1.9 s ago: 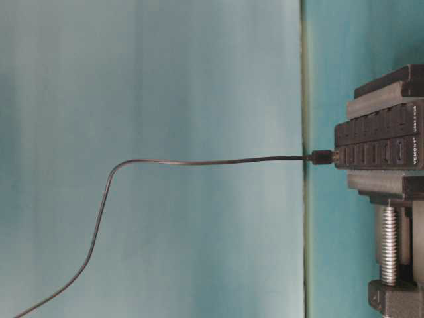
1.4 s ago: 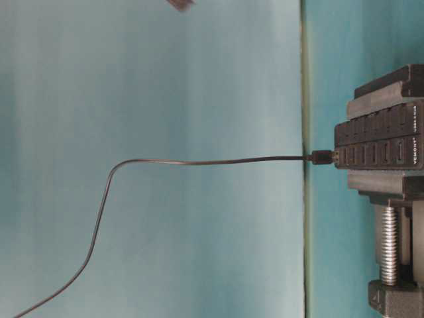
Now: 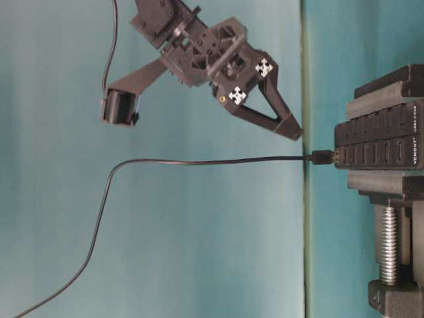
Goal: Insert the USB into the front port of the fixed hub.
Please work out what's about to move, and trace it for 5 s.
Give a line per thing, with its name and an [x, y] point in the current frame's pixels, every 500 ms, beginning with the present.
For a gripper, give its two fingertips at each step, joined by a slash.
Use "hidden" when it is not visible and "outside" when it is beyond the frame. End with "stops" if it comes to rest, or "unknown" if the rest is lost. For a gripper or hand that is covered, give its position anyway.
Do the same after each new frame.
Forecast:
black USB plug: [324, 157] [324, 157] [324, 157] [324, 157] [324, 157] [320, 158] [300, 161] [280, 163] [273, 160] [303, 152] [342, 144]
black robot gripper: [299, 136]/[300, 134] [309, 149]/[311, 145] [322, 152]/[324, 147] [314, 166]/[317, 160] [317, 164]/[319, 159] [314, 163]/[315, 158] [291, 166]/[292, 161] [268, 167]/[270, 162] [257, 164]/[260, 159] [287, 156]/[289, 150] [327, 148]/[328, 142]

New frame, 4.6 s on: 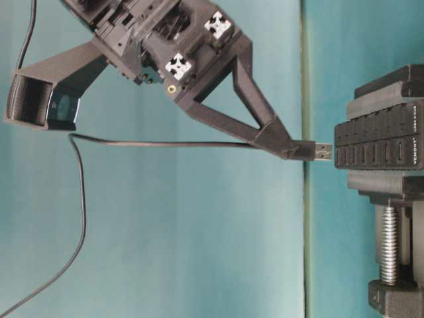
black USB plug: [307, 151] [346, 144] [366, 146] [374, 150] [375, 155] [376, 158] [375, 157] [375, 155] [376, 154] [384, 154] [384, 153]
black robot gripper: [291, 154]/[293, 149] [331, 149]/[331, 143] [352, 151]/[350, 145] [361, 155]/[358, 149] [362, 159]/[359, 153] [363, 162]/[360, 156] [363, 161]/[359, 155] [362, 160]/[359, 154] [364, 159]/[360, 153] [375, 161]/[371, 154] [378, 160]/[374, 154]

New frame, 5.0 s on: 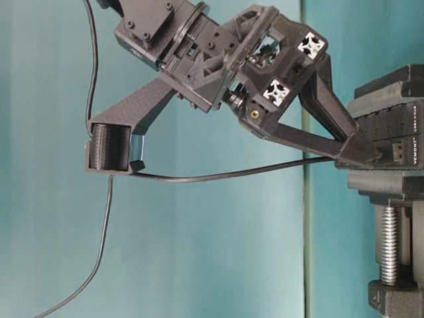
black robot gripper: [378, 160]/[374, 154] [383, 161]/[379, 154] [392, 160]/[387, 152] [392, 160]/[387, 152] [384, 152]/[370, 148] [361, 143]/[342, 141] [302, 110]/[286, 109] [253, 55]/[243, 60] [250, 11]/[244, 32] [242, 7]/[237, 22] [233, 13]/[229, 16]

